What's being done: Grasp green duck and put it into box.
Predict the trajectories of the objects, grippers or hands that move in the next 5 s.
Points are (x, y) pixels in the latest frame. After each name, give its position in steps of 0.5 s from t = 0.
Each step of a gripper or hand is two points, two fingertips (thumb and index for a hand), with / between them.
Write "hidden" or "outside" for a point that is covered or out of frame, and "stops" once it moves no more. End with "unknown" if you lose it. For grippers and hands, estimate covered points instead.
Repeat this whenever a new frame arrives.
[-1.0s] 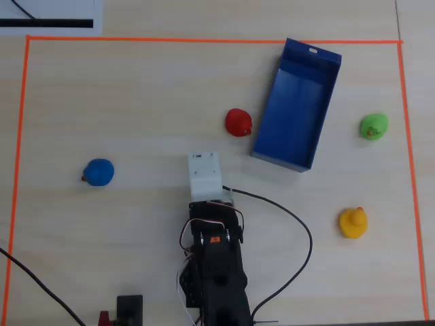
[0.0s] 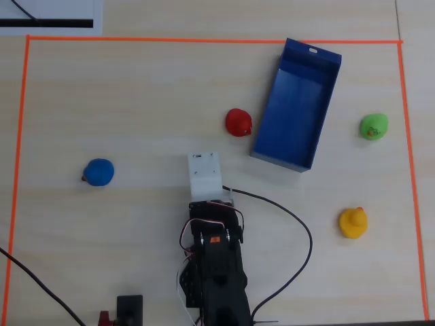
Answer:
human hand: outside outside outside outside outside outside outside (1, 181)/(3, 160) (1, 167)/(1, 146) (1, 167)/(1, 145) (1, 173)/(1, 154)
gripper: (210, 204)/(210, 204) (210, 204)/(208, 204) (210, 204)/(208, 204) (223, 183)/(223, 183) (323, 110)/(313, 105) (413, 112)/(402, 100) (392, 131)/(369, 110) (390, 126)/(367, 107) (388, 126)/(366, 108) (388, 125)/(376, 115) (388, 124)/(385, 122)

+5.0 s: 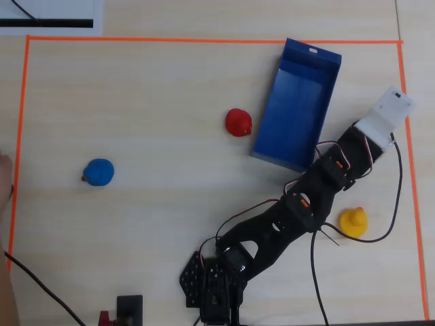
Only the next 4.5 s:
gripper: (388, 124)/(385, 122) (404, 103)/(401, 101) (331, 77)/(328, 76) (312, 97)/(310, 96) (323, 98)/(312, 91) (239, 137)/(239, 137) (209, 199)/(209, 199) (210, 203)/(210, 203) stops

